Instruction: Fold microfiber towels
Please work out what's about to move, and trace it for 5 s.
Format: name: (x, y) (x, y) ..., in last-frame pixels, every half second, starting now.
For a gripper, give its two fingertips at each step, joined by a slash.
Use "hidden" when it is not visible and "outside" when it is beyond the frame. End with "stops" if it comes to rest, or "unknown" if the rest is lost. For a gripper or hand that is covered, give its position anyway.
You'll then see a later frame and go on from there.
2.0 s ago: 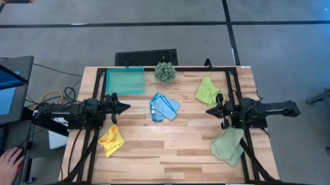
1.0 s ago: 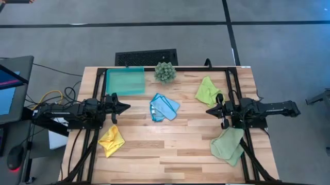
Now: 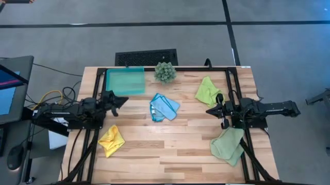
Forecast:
blue microfiber towel: (164, 107) (164, 107) (164, 107) (164, 107) (164, 107) (164, 108) (165, 109) (168, 112) (172, 124) (172, 128) (172, 128)
robot's left gripper: (129, 98)/(129, 98) (142, 99)/(142, 99) (165, 101)/(167, 104) (161, 93)/(163, 95) (160, 97)/(162, 99) (161, 99)/(162, 100) (165, 98)/(165, 98) (182, 105)/(182, 105) (180, 141)/(180, 141) (181, 145)/(179, 153) (174, 147)/(172, 153)

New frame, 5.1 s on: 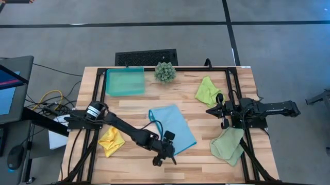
blue microfiber towel: (172, 128) (172, 128) (172, 128) (173, 128) (191, 131) (186, 127) (174, 124) (168, 128) (166, 130) stops
robot's left gripper: (174, 149)/(172, 154) (176, 150)/(173, 155) (176, 150)/(176, 150) (190, 127)/(190, 127) (193, 102)/(193, 102) (186, 104)/(186, 104) (169, 115)/(169, 115) (150, 140)/(150, 140) (155, 150)/(155, 150) stops
robot's right gripper: (206, 112)/(206, 111) (206, 112)/(206, 111) (206, 112)/(206, 111) (206, 112)/(206, 111) (206, 112)/(206, 111) (207, 110)/(207, 108) (210, 116)/(209, 115) (200, 125)/(199, 122) (185, 130)/(183, 123) (184, 129)/(181, 123) (188, 131)/(188, 131)

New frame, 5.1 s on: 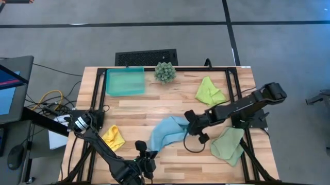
blue microfiber towel: (169, 132) (177, 140) (180, 151) (178, 142) (175, 136) (174, 139) (175, 141) (175, 142) stops
robot's left gripper: (157, 151)/(157, 152) (157, 152)/(157, 152) (154, 140)/(154, 140) (156, 113)/(156, 113) (147, 119)/(147, 119) (150, 137)/(150, 137) (155, 153)/(155, 153) (150, 151)/(150, 151) (151, 158)/(151, 158) (151, 161)/(151, 164) (156, 157)/(156, 159)
robot's right gripper: (189, 131)/(188, 131) (197, 136)/(197, 136) (215, 138)/(215, 138) (203, 105)/(203, 104) (194, 117)/(194, 116) (197, 131)/(197, 130) (201, 144)/(201, 144) (199, 146)/(199, 146) (201, 148)/(201, 148) (202, 153)/(202, 152) (205, 158)/(202, 152)

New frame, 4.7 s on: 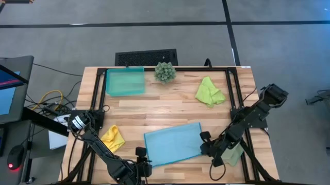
robot's left gripper: (152, 161)/(152, 164) (156, 158)/(156, 158) (145, 153)/(145, 153) (152, 154)/(152, 154) (154, 152)/(154, 152) (157, 155)/(156, 159) (155, 158)/(154, 163) (155, 158)/(154, 167) (159, 163)/(156, 170) (158, 162)/(158, 165) (161, 164)/(160, 166)
robot's right gripper: (203, 155)/(202, 153) (205, 154)/(202, 149) (204, 153)/(202, 149) (198, 149)/(196, 143) (202, 147)/(201, 142) (203, 153)/(200, 148) (201, 148)/(201, 146) (201, 133)/(201, 133) stops

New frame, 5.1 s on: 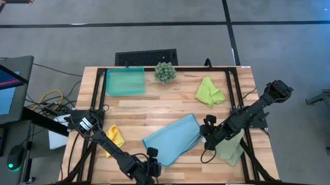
blue microfiber towel: (173, 140) (172, 140) (172, 140) (172, 140) (172, 140) (172, 141) (172, 141) (172, 141) (174, 140) (170, 130) (168, 126)
robot's left gripper: (161, 163)/(160, 166) (154, 144)/(154, 144) (149, 139)/(149, 139) (150, 141)/(150, 141) (150, 141)/(150, 141) (150, 142)/(150, 142) (150, 142)/(150, 142) (150, 142)/(150, 142) (147, 128)/(147, 128) (141, 100)/(141, 100) (140, 110)/(140, 110)
robot's right gripper: (201, 133)/(201, 133) (200, 131)/(200, 130) (201, 137)/(201, 136) (201, 140)/(199, 136) (200, 141)/(199, 138) (200, 142)/(199, 139) (201, 145)/(198, 139) (200, 141)/(199, 140) (194, 110)/(194, 110) (191, 89)/(191, 88) (192, 101)/(192, 100)

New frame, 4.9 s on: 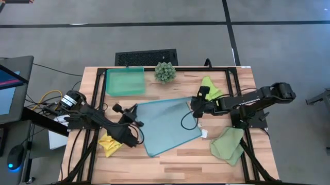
blue microfiber towel: (167, 125) (170, 128) (171, 131) (171, 125) (173, 120) (173, 123) (173, 126) (173, 127) stops
robot's left gripper: (138, 105)/(138, 105) (150, 133)/(150, 133) (150, 138)/(150, 138) (143, 103)/(143, 103) (154, 103)/(154, 103) (151, 114)/(151, 114) (148, 128)/(148, 128) (149, 137)/(149, 137) (147, 142)/(147, 142) (147, 145)/(147, 145) (148, 145)/(148, 147)
robot's right gripper: (193, 98)/(193, 98) (195, 112)/(195, 111) (197, 122)/(197, 121) (190, 91)/(191, 91) (194, 94)/(194, 93) (197, 105)/(197, 105) (198, 116)/(198, 116) (200, 121)/(200, 121) (201, 131)/(201, 130) (202, 136)/(201, 135) (203, 143)/(201, 138)

